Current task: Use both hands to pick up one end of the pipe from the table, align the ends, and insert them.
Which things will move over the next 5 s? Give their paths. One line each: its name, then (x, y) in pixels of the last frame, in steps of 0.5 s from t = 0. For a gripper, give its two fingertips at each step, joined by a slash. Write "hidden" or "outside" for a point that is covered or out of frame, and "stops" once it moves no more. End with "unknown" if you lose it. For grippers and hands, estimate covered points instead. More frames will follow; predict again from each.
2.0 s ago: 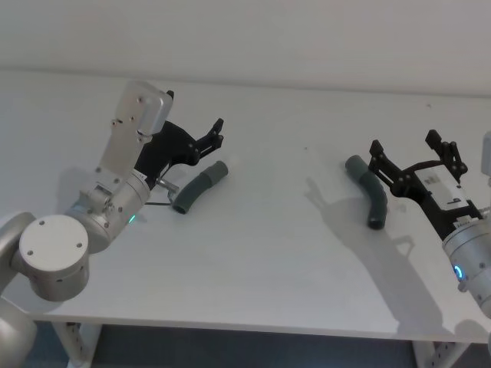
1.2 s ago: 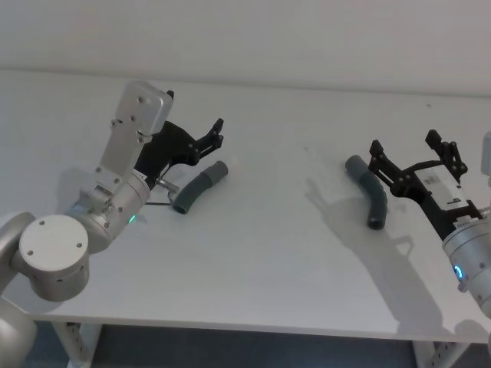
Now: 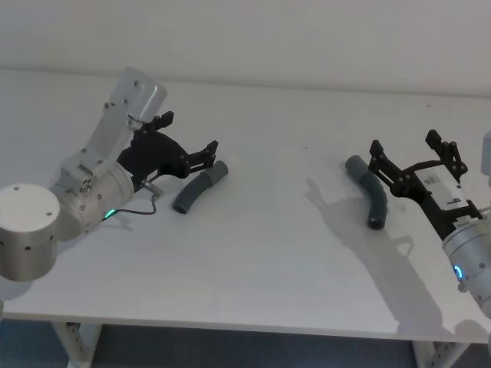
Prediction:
left gripper: (171, 113)/(216, 143) (180, 122)/(222, 151) (184, 133)/(224, 161) (187, 139)/(226, 166) (189, 147)/(226, 173) (193, 151)/(230, 178) (198, 156)/(235, 180) (203, 161)/(234, 181) (207, 167)/(231, 182) (209, 169)/(229, 182) (211, 170)/(228, 182)

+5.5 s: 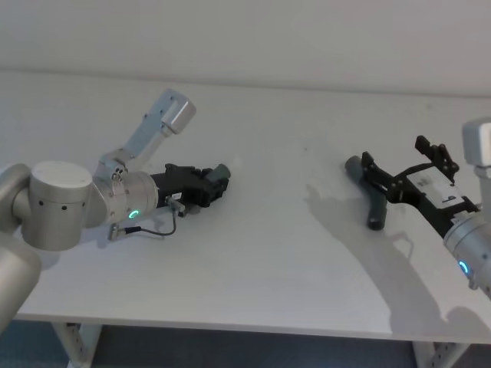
right gripper: (366, 153)/(420, 138) (361, 163)/(414, 146) (361, 172)/(413, 156) (355, 179)/(406, 163) (352, 182)/(402, 167) (349, 186)/(399, 172) (346, 188)/(395, 175) (343, 188)/(391, 176) (348, 187)/(384, 178) (352, 187)/(378, 180) (356, 187)/(374, 181)

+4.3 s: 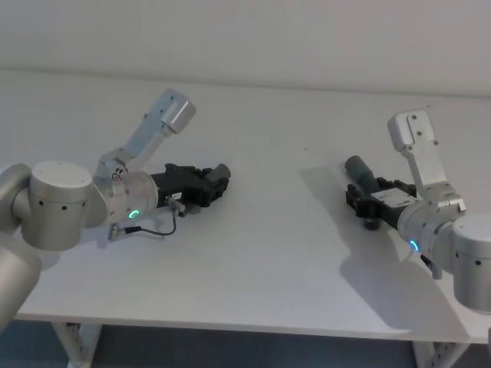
gray hose with white connector: (210, 182) (210, 182) (210, 182) (212, 182) (220, 179) (234, 167) (248, 156) (259, 153) (268, 156) (275, 159) (276, 162)
gray hose with gray socket: (368, 191) (365, 192) (363, 192) (364, 191) (370, 182) (378, 170) (385, 157) (386, 165) (384, 188) (384, 208) (387, 211)
left gripper: (212, 171)/(227, 182) (212, 171)/(227, 182) (212, 171)/(227, 182) (213, 171)/(228, 181) (223, 166)/(237, 178) (242, 155)/(253, 169) (260, 143)/(269, 160) (274, 140)/(281, 159) (283, 142)/(289, 162) (292, 145)/(297, 166) (293, 149)/(298, 169)
right gripper: (351, 186)/(379, 179) (354, 187)/(376, 181) (357, 188)/(373, 182) (359, 186)/(374, 180) (365, 178)/(381, 171) (370, 166)/(385, 157) (375, 155)/(390, 143) (377, 165)/(389, 150) (376, 190)/(385, 171) (377, 212)/(383, 189) (381, 215)/(386, 192)

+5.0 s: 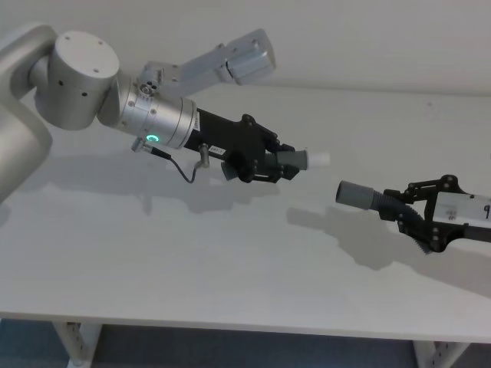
gray hose with white connector: (276, 162) (279, 162) (281, 163) (281, 165) (280, 166) (279, 166) (277, 166) (276, 167) (273, 167) (269, 166) (263, 162)
gray hose with gray socket: (387, 211) (390, 209) (389, 205) (386, 200) (383, 196) (380, 193) (377, 190) (374, 189) (371, 188) (368, 185) (367, 179)
left gripper: (293, 149)/(298, 169) (296, 148)/(300, 169) (298, 149)/(302, 170) (298, 152)/(302, 173) (297, 153)/(301, 174) (295, 153)/(299, 174) (294, 154)/(298, 174) (293, 154)/(297, 174) (290, 155)/(294, 175) (286, 153)/(290, 173) (279, 148)/(284, 168)
right gripper: (381, 215)/(386, 192) (383, 213)/(388, 191) (383, 209)/(388, 187) (379, 204)/(384, 182) (376, 201)/(381, 179) (372, 198)/(378, 176) (369, 195)/(375, 172) (366, 192)/(371, 170) (362, 191)/(367, 169) (359, 188)/(364, 165) (357, 184)/(364, 162)

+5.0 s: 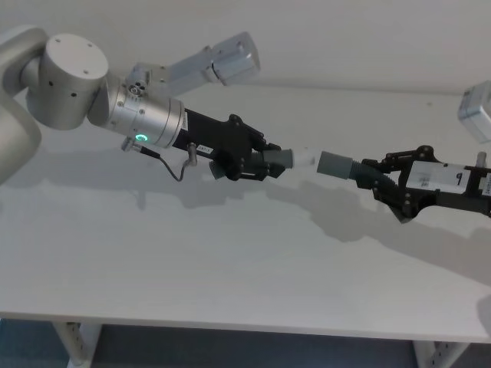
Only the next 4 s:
gray hose with white connector: (263, 162) (265, 160) (264, 161) (263, 162) (264, 161) (266, 160) (269, 161) (274, 162) (277, 164)
left gripper: (279, 148)/(284, 168) (281, 146)/(285, 166) (280, 147)/(284, 167) (279, 148)/(283, 168) (280, 148)/(285, 168) (283, 147)/(287, 168) (287, 148)/(291, 168) (291, 149)/(295, 171) (294, 151)/(298, 173)

